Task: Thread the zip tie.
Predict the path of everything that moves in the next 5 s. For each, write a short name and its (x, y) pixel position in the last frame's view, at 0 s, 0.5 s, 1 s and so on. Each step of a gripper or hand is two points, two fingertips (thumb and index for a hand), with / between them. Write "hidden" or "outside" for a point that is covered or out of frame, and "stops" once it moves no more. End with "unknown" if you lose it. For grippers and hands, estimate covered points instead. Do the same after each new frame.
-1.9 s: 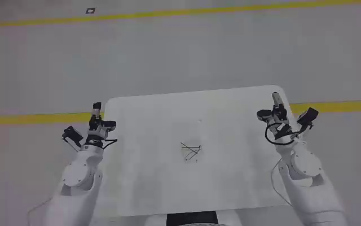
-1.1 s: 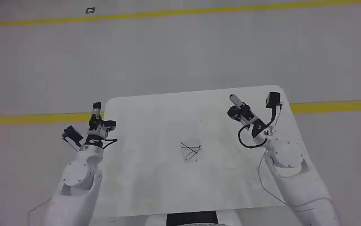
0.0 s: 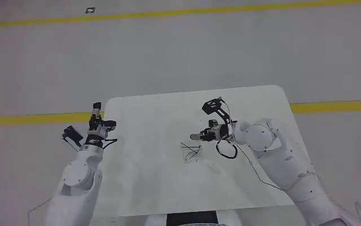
robot's right gripper: (190, 138)/(211, 126) (187, 162)/(204, 137) (183, 167)/(201, 143) (181, 169)/(197, 145) (180, 167)/(195, 142) (181, 163)/(194, 138) (184, 162)/(196, 135) (190, 154)/(193, 147) (192, 151)/(193, 148) stops

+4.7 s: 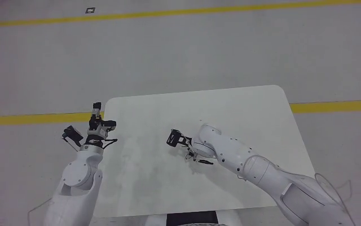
robot's right gripper: (190, 151)/(193, 145) (191, 147)/(191, 147) (190, 149)/(192, 144) (190, 149)/(191, 147) (191, 146)/(191, 146) (192, 148)/(192, 148) (192, 148)/(192, 147) (193, 147)/(193, 147) (192, 148)/(193, 145) (192, 147)/(193, 146) (193, 144)/(193, 144)

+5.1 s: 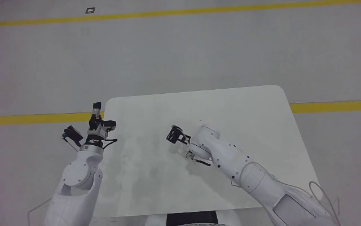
black zip tie: hidden hidden hidden hidden hidden (193, 140) (182, 130) (172, 120) (161, 113) (152, 112) (142, 111)
robot's left gripper: (111, 122)/(97, 103) (111, 122)/(97, 103) (111, 122)/(97, 103) (111, 122)/(97, 103) (111, 122)/(97, 103) (111, 122)/(97, 103) (112, 121)/(99, 102) (113, 121)/(104, 101) (114, 121)/(105, 100) (118, 122)/(109, 100) (122, 122)/(108, 100)
robot's right gripper: (193, 145)/(193, 145) (189, 152)/(195, 143) (190, 150)/(193, 145) (193, 145)/(193, 144) (190, 146)/(190, 145) (187, 137)/(187, 137) (188, 130)/(188, 130) (178, 119)/(178, 118) (152, 110)/(151, 110) (151, 108)/(151, 107) (143, 108)/(143, 107)

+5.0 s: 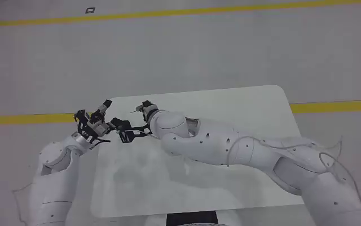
black zip tie: (142, 111) (143, 113) (144, 114) (145, 115) (145, 116) (144, 117) stops
robot's left gripper: (122, 122)/(108, 100) (131, 127)/(120, 105) (133, 130)/(122, 105) (138, 129)/(121, 101) (140, 130)/(127, 108) (140, 127)/(133, 115) (139, 125)/(136, 119) (138, 123)/(138, 122) (140, 128)/(132, 113) (138, 127)/(132, 116) (138, 126)/(133, 117)
robot's right gripper: (143, 108)/(143, 107) (144, 110)/(144, 109) (144, 110)/(144, 110) (143, 113)/(143, 113) (146, 113)/(146, 113) (143, 116)/(143, 116) (141, 119)/(141, 118) (142, 119)/(142, 119) stops

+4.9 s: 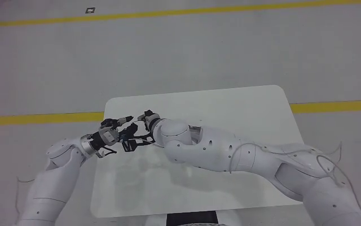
black zip tie: (144, 119) (142, 119) (142, 119) (139, 119) (133, 117) (134, 121) (136, 125) (140, 133) (146, 142) (153, 147) (156, 148)
robot's left gripper: (138, 126)/(132, 117) (138, 125)/(135, 119) (137, 123)/(137, 123) (136, 124)/(135, 123) (129, 123)/(129, 123) (129, 126)/(129, 126) (127, 128)/(127, 127) (135, 143)/(135, 143) (139, 146)/(139, 146) (146, 152)/(146, 152) (149, 152)/(149, 152)
robot's right gripper: (145, 117)/(145, 117) (143, 118)/(143, 118) (143, 119)/(143, 118) (147, 128)/(140, 108) (152, 134)/(144, 102) (155, 134)/(155, 100) (160, 137)/(168, 105) (164, 141)/(179, 117) (161, 143)/(175, 127) (166, 135)/(171, 140) (173, 128)/(169, 146)

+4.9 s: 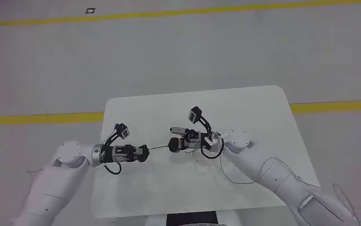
black zip tie: (156, 148) (156, 147) (156, 147) (156, 147) (157, 147) (160, 145) (162, 142) (158, 146) (155, 150) (152, 153) (153, 154)
robot's left gripper: (149, 152)/(149, 152) (149, 152)/(149, 152) (149, 152)/(149, 152) (149, 152)/(149, 152) (149, 152)/(149, 152) (149, 152)/(149, 152) (147, 158)/(143, 145) (151, 161)/(144, 147) (156, 161)/(149, 147) (157, 162)/(149, 149) (159, 160)/(156, 154)
robot's right gripper: (172, 129)/(169, 146) (172, 131)/(168, 149) (167, 139)/(165, 148) (166, 143)/(165, 147) (166, 144)/(166, 145) (169, 143)/(168, 143) (171, 140)/(171, 140) (168, 144)/(168, 144) (163, 148)/(163, 148) (161, 150)/(161, 150) (162, 151)/(162, 152)

